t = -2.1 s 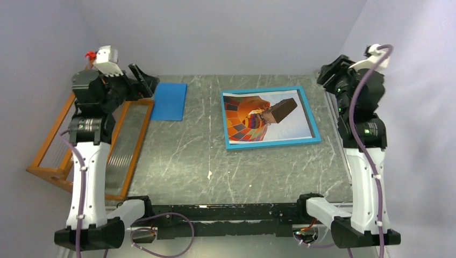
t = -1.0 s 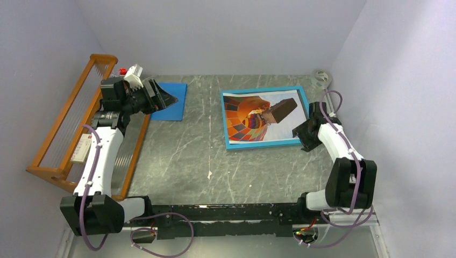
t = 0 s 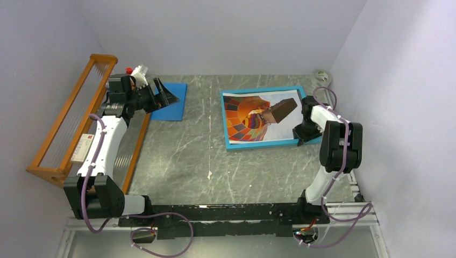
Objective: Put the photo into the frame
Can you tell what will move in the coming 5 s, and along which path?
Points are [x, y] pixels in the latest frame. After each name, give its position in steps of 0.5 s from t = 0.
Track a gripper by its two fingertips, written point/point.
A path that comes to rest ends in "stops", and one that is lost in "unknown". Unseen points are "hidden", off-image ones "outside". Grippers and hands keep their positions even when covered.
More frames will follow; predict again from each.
blue and wood picture frame: [269, 118] [264, 119] [254, 119] [244, 121] [235, 123] [233, 120] [234, 112] [231, 92] [239, 81] [247, 70] [245, 64]
robot's left gripper: [165, 105]/[178, 99] [179, 112]/[192, 107] [197, 124]/[210, 122] [232, 141]/[244, 149] [242, 153]/[248, 158] [250, 149]/[252, 151] [252, 133]/[255, 135] [250, 104]/[252, 105] [251, 77]/[251, 76] [250, 70]/[249, 68] [243, 61]/[242, 60]
robot's right gripper: [297, 140]/[300, 145] [299, 134]/[301, 138] [287, 134]/[289, 138] [274, 133]/[276, 137] [271, 136]/[274, 140] [273, 124]/[277, 129] [277, 84]/[288, 97] [293, 82]/[303, 94] [266, 92]/[276, 104] [250, 81]/[260, 90] [256, 73]/[259, 77]

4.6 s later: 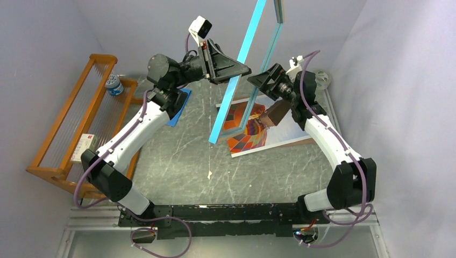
blue and wood picture frame: [249, 67] [244, 63] [239, 63] [235, 65] [229, 78] [224, 90] [223, 101] [216, 117] [205, 133] [200, 138] [197, 138]
robot's left gripper: [250, 69]/[248, 67] [241, 61]/[239, 59] [239, 59]/[237, 57] [233, 66]/[228, 62] [210, 84]/[215, 82] [199, 90]/[205, 90] [196, 103]/[200, 102] [187, 130]/[196, 129] [171, 145]/[185, 141] [158, 158]/[174, 151] [154, 157]/[171, 150]
robot's right gripper: [249, 78]/[259, 86] [255, 73]/[259, 76] [249, 75]/[255, 81] [245, 81]/[246, 83] [251, 96]/[253, 97] [254, 108]/[256, 109] [254, 115]/[257, 117] [249, 127]/[253, 129] [238, 140]/[242, 141] [233, 146]/[236, 147] [230, 138]/[236, 140]

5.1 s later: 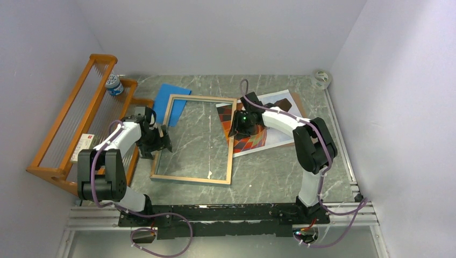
hot-air balloon photo: [263, 123] [263, 123] [263, 123] [263, 123] [263, 122] [262, 121] [262, 119] [262, 118] [267, 116] [271, 118] [274, 120]
clear plastic pane: hidden hidden hidden hidden hidden hidden hidden [265, 120] [270, 118] [280, 118] [291, 119]
robot's left gripper: [154, 158]/[171, 151] [157, 147]/[173, 141] [187, 134]/[201, 132] [232, 120]/[243, 119] [252, 118]/[258, 117] [252, 133]/[259, 132] [252, 133]/[258, 133] [252, 134]/[258, 133] [249, 130]/[260, 128] [248, 128]/[258, 126] [236, 119]/[248, 118]
robot's right gripper: [229, 136]/[235, 138] [245, 134]/[253, 138] [278, 143]/[283, 153] [280, 146]/[283, 154] [279, 145]/[280, 151] [276, 144]/[277, 148] [275, 140]/[275, 142] [273, 140]/[273, 140] [280, 132]/[280, 132] [299, 139]/[299, 139] [316, 135]/[316, 135]

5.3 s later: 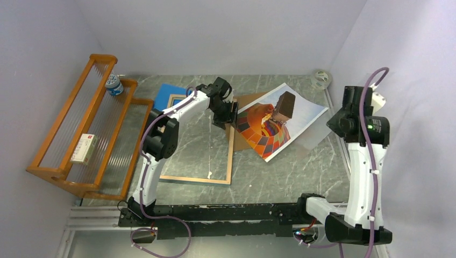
blue and wood picture frame: [196, 139] [196, 139] [196, 139] [196, 139] [200, 140] [208, 140] [208, 140] [207, 141] [205, 142] stops
clear plastic pane: [298, 119] [302, 115] [299, 112] [295, 112] [293, 109] [289, 104] [261, 106] [214, 127] [207, 138] stops
robot's left gripper: [226, 129]/[237, 129] [227, 139]/[233, 138] [240, 135]/[243, 134] [226, 137]/[235, 136] [233, 145]/[236, 144] [240, 141]/[250, 138] [192, 106]/[206, 101] [154, 115]/[169, 108] [146, 126]/[161, 117] [156, 138]/[170, 129] [163, 147]/[170, 142]
robot's right gripper: [336, 127]/[336, 127] [337, 112]/[337, 112] [322, 101]/[322, 101] [315, 102]/[315, 102] [313, 105]/[313, 105] [309, 104]/[309, 104] [280, 95]/[280, 95] [220, 100]/[220, 100] [222, 124]/[222, 124] [221, 123]/[227, 128] [223, 128]/[225, 130]

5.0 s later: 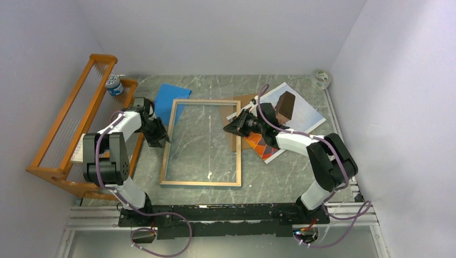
robot's left gripper: [162, 146]/[170, 142] [170, 148]/[174, 145] [162, 145]/[173, 137] [148, 144]/[161, 135] [160, 146]/[172, 138] [167, 147]/[178, 139] [169, 147]/[179, 140] [170, 146]/[180, 139] [171, 146]/[178, 140] [167, 145]/[178, 137] [164, 147]/[177, 137]
robot's right gripper: [224, 128]/[225, 129] [223, 131]/[223, 131] [223, 115]/[223, 115] [216, 120]/[216, 120] [219, 129]/[219, 129] [227, 131]/[227, 131] [227, 134]/[227, 134] [227, 137]/[227, 137] [227, 139]/[231, 141] [225, 133]/[234, 138] [232, 132]/[247, 136]

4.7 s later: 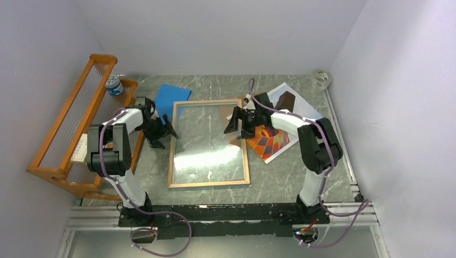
hot-air balloon photo: [276, 123] [276, 123] [276, 123] [276, 122] [275, 122] [275, 121] [273, 118] [271, 115] [270, 113] [275, 119] [278, 126]
robot's left gripper: [165, 147]/[178, 138] [165, 146]/[177, 137] [164, 146]/[176, 138] [159, 134]/[172, 126] [164, 127]/[177, 120] [175, 121]/[186, 113] [179, 121]/[189, 113] [182, 121]/[193, 113] [189, 119]/[200, 112] [209, 116]/[220, 111] [250, 120]/[260, 119]
robot's right gripper: [225, 132]/[237, 137] [239, 135]/[253, 138] [242, 137]/[255, 139] [284, 134]/[294, 145] [288, 141]/[293, 152] [287, 135]/[291, 144] [284, 133]/[285, 138] [283, 136]/[283, 138] [283, 133]/[283, 133] [288, 134]/[288, 134] [289, 152]/[289, 152]

